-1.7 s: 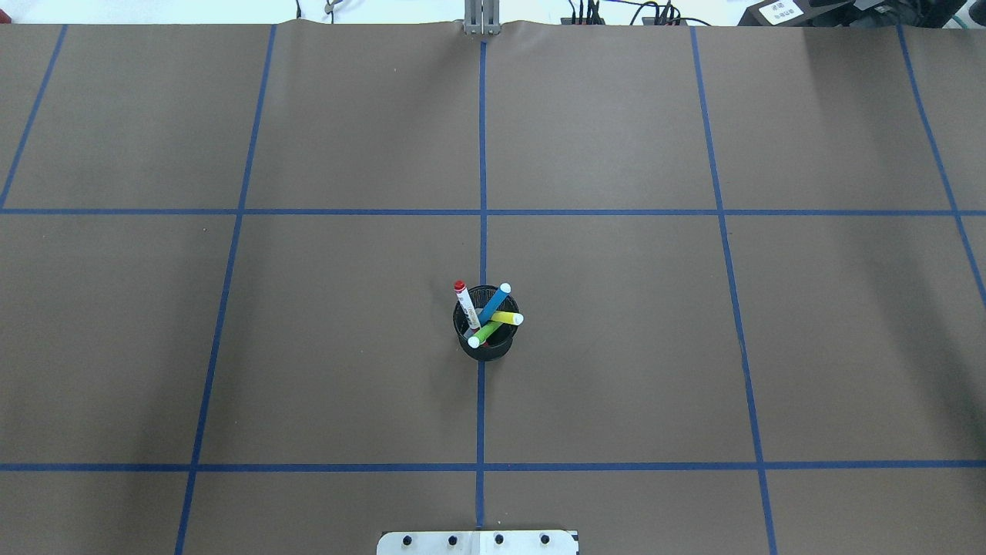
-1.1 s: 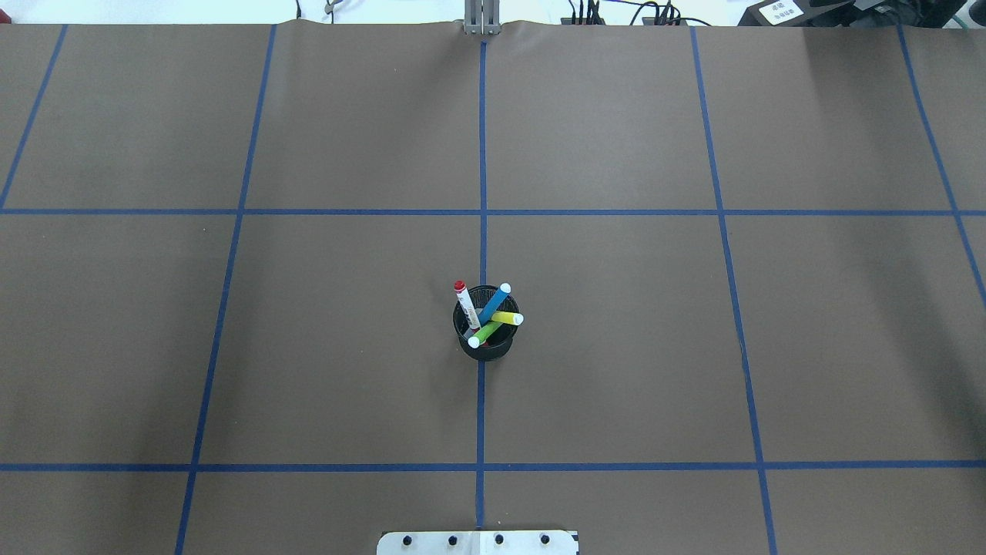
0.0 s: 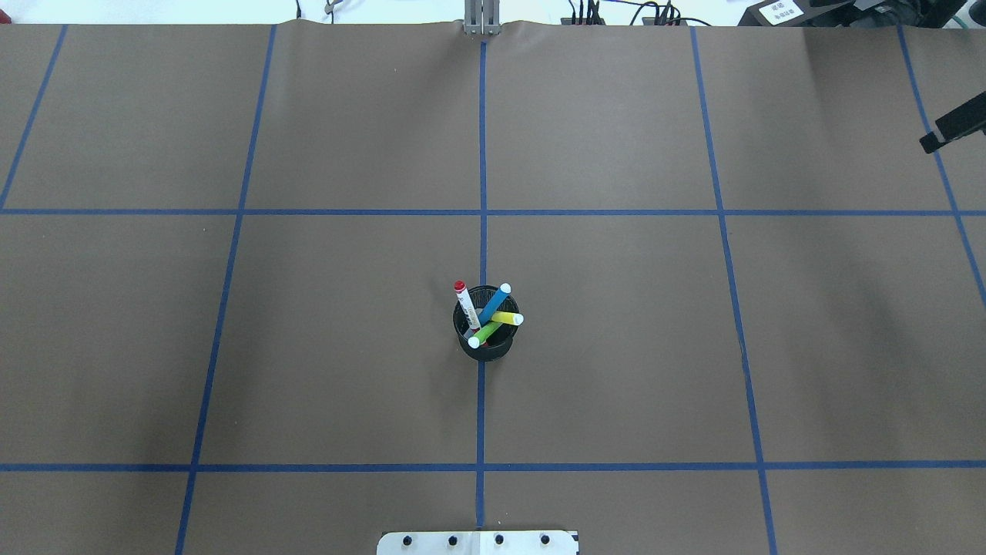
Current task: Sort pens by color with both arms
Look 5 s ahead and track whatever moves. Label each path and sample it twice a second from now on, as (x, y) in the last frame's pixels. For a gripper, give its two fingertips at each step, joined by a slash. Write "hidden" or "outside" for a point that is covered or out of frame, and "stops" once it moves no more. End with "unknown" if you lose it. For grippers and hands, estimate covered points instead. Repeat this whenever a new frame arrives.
robot's right gripper: (927, 147)/(980, 131) (792, 126)/(839, 102) (683, 126)/(731, 104) (568, 128)/(623, 111) (466, 152)/(527, 134) (442, 207)/(500, 183) (474, 240)/(515, 213) (489, 266)/(520, 241) (496, 276)/(519, 259) (495, 283)/(518, 266) (492, 296)/(516, 280)

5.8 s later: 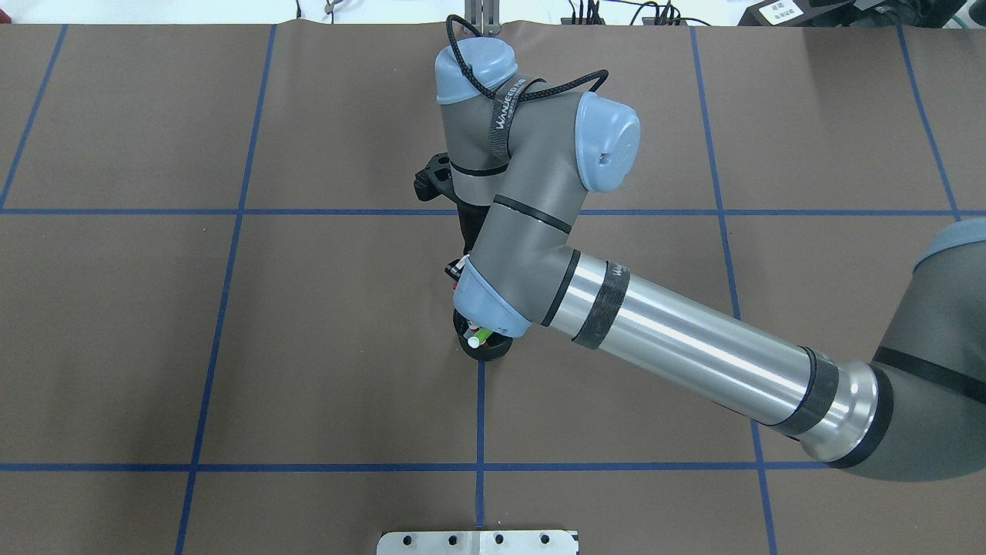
blue pen: hidden hidden hidden hidden (510, 257) (531, 193) hidden hidden (653, 96) (664, 120) (656, 144)
white marker with red cap: hidden hidden (467, 327) (469, 329) (474, 334) (474, 318) (475, 307) stops
robot's right gripper: (489, 307)/(511, 291) (492, 303)/(502, 295) (487, 302)/(497, 295) (496, 305)/(507, 297) (520, 268)/(533, 260) (541, 193)/(555, 187) (563, 134)/(577, 130) (595, 108)/(607, 107) (636, 97)/(647, 98) (658, 129)/(669, 131) (652, 154)/(664, 156)

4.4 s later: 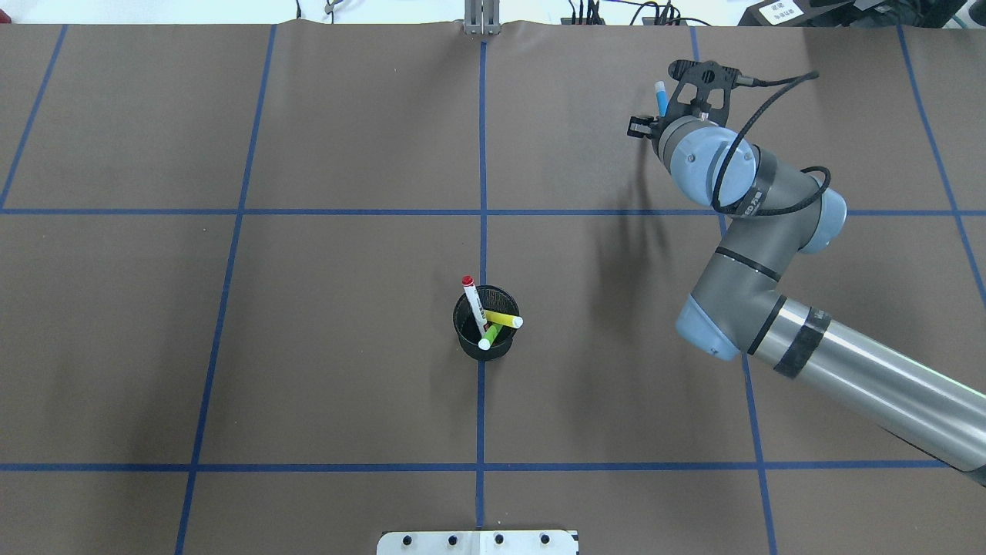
blue pen: (666, 114) (658, 142) (649, 153) hidden hidden hidden (649, 153) stops
robot's left gripper: outside outside outside outside outside outside outside outside/(21, 119) (159, 122)/(223, 123) (288, 121)/(353, 126) (329, 150)/(393, 156)
robot's right gripper: (658, 120)/(669, 122) (653, 152)/(663, 154) (631, 156)/(675, 163) (610, 157)/(664, 165) (598, 171)/(658, 179) (558, 196)/(623, 204) (526, 203)/(596, 205) (570, 175)/(639, 169) (592, 166)/(660, 160) (601, 164)/(666, 159) (605, 160)/(670, 155)

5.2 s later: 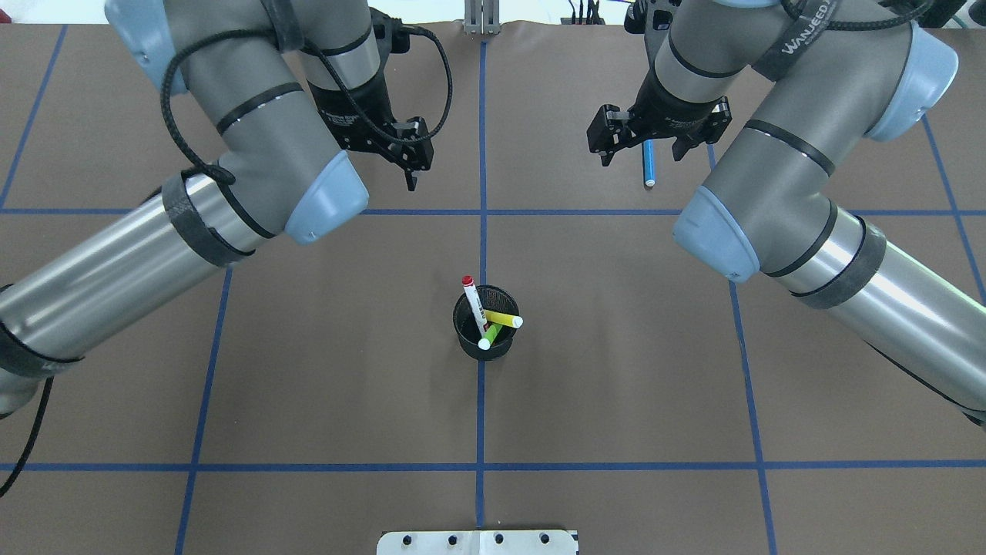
robot's left gripper: (345, 178)/(410, 186) (382, 229)/(446, 237) (413, 253)/(473, 255) (424, 264)/(477, 265) (432, 267)/(481, 268) (439, 272)/(481, 273) (449, 274)/(489, 275) (452, 274)/(489, 275) (455, 276)/(486, 276) stops

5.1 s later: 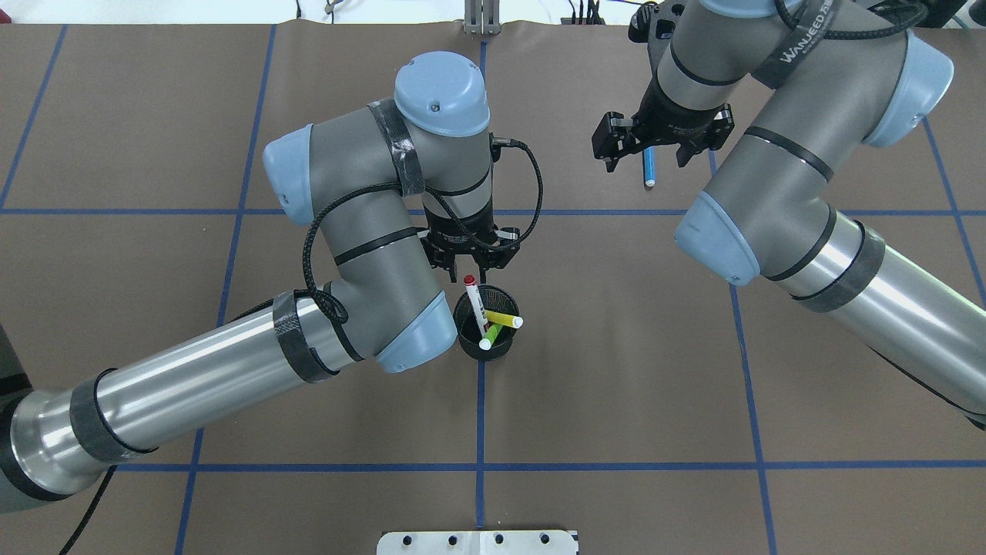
white marker with red cap: (476, 307) (478, 311) (480, 315) (491, 316) (484, 283) (479, 222) (498, 158) (521, 103) (553, 75) hidden hidden
robot's left gripper: (457, 277)/(481, 277) (458, 281)/(481, 282) (471, 290)/(483, 290) (479, 281)/(493, 281) (469, 247)/(483, 246) (461, 188)/(475, 188) (476, 129)/(490, 127) (497, 80)/(509, 76) (542, 59)/(554, 55) (565, 82)/(576, 78) (575, 108)/(586, 106)
robot's right gripper: (611, 166)/(676, 161) (611, 166)/(676, 161) (611, 165)/(676, 160) (610, 165)/(675, 160) (611, 163)/(676, 158) (625, 154)/(690, 149) (656, 134)/(720, 128) (699, 116)/(763, 107) (728, 107)/(793, 96) (733, 111)/(798, 100) (735, 114)/(799, 103)

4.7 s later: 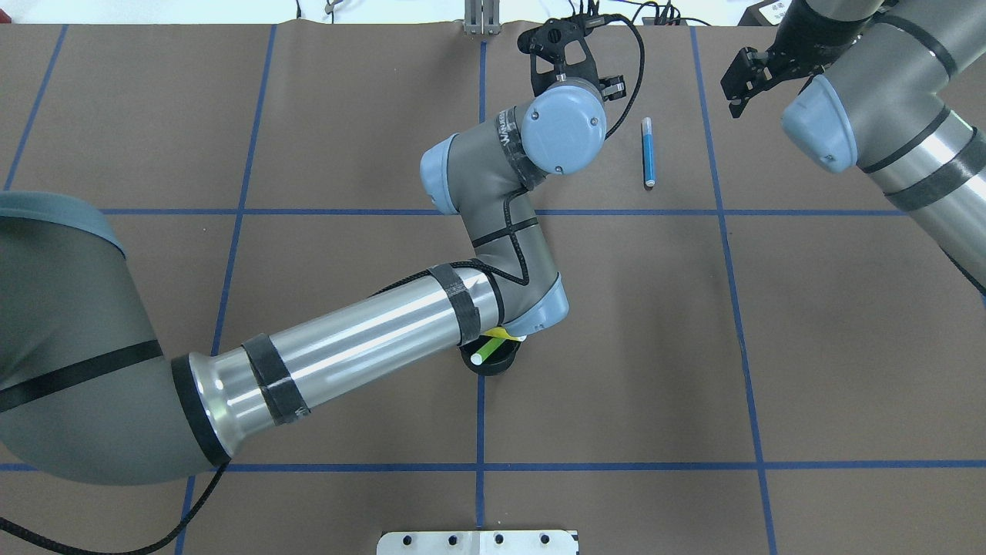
robot's left gripper: (572, 92)/(583, 89) (577, 113)/(587, 110) (575, 112)/(587, 109) (562, 120)/(606, 110) (578, 120)/(636, 108) (596, 98)/(660, 87) (545, 76)/(612, 72) (434, 69)/(503, 74) (291, 65)/(360, 85) (192, 92)/(254, 119) (182, 100)/(243, 127)
robot's right gripper: (735, 112)/(799, 102) (735, 114)/(798, 103) (731, 115)/(795, 104) (730, 115)/(794, 105) (727, 116)/(790, 105) (723, 113)/(787, 103) (714, 109)/(779, 103) (678, 104)/(745, 105) (602, 130)/(671, 141) (536, 193)/(603, 206) (501, 270)/(568, 274)

